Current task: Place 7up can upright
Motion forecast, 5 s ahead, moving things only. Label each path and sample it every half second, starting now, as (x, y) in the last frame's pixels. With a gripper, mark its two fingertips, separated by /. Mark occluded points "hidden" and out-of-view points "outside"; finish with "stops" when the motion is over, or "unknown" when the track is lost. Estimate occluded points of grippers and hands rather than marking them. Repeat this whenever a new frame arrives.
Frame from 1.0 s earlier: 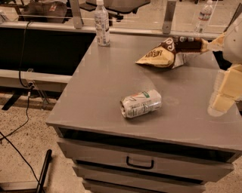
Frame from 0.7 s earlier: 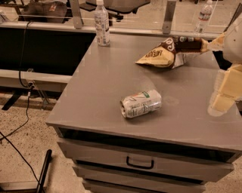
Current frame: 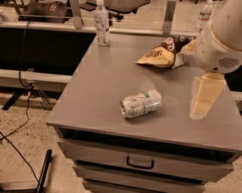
silver 7up can: (141, 104) (141, 104) (141, 104) (141, 104) (141, 104) (141, 102) (143, 98) (155, 83) (161, 74) (163, 71) (167, 74)
robot gripper with yellow fingers: (196, 117)/(183, 51) (178, 120)/(163, 58) (161, 123)/(144, 66) (146, 124)/(130, 76) (138, 121)/(128, 87) (133, 118)/(126, 94) (135, 113)/(127, 90) (150, 93)/(144, 72) (157, 78)/(154, 60) (162, 70)/(160, 52) (168, 70)/(168, 54)

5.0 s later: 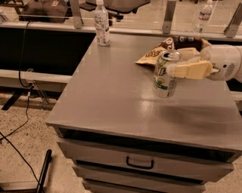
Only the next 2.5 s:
silver 7up can: (167, 74) (171, 85) (173, 97) (172, 102) stops
robot gripper with yellow fingers: (168, 70)/(168, 54) (171, 83)/(172, 65) (171, 98)/(173, 79) (172, 109)/(173, 80) (186, 115)/(186, 77) (206, 119)/(206, 71)

